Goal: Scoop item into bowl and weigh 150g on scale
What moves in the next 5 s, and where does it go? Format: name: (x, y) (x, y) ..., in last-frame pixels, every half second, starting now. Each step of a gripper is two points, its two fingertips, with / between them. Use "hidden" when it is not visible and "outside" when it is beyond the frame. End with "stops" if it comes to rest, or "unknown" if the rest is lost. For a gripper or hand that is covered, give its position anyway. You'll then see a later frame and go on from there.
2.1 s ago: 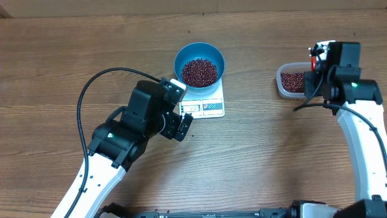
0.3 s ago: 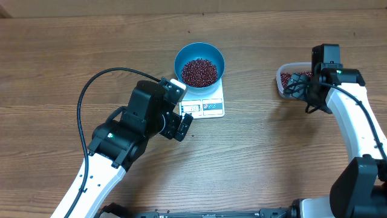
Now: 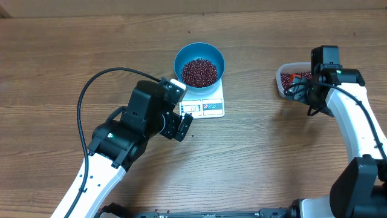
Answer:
robot's right gripper: (292, 97)/(322, 107) (298, 99)/(329, 110) (286, 97)/(316, 101) (286, 99)/(316, 101) (288, 96)/(319, 98) stops

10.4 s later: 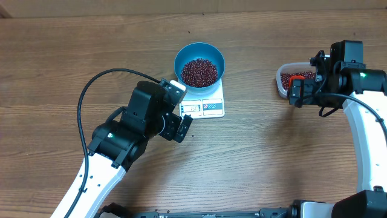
robot's left gripper: (160, 102)/(189, 118) (148, 106)/(179, 121) (133, 113)/(165, 125) (127, 122)/(160, 133) (119, 121)/(153, 131) (112, 118)/(147, 126) (106, 121)/(140, 125) (105, 126)/(138, 128) stops

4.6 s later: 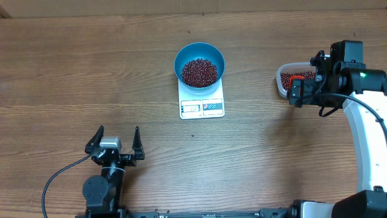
robot's right gripper: (288, 96)/(319, 98) (288, 96)/(319, 98) (288, 96)/(319, 98) (288, 96)/(319, 98) (288, 93)/(319, 95) (290, 76)/(322, 77) (288, 88)/(320, 88) (288, 95)/(322, 94) (288, 109)/(323, 107) (287, 114)/(323, 111) (292, 116)/(325, 119)

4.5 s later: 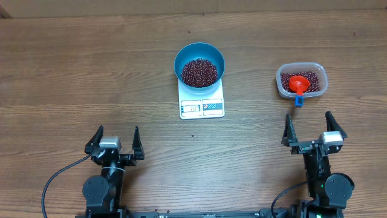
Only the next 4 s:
robot's right gripper: (287, 114)/(323, 111) (292, 116)/(325, 119) (287, 118)/(318, 121) (281, 120)/(314, 118) stops

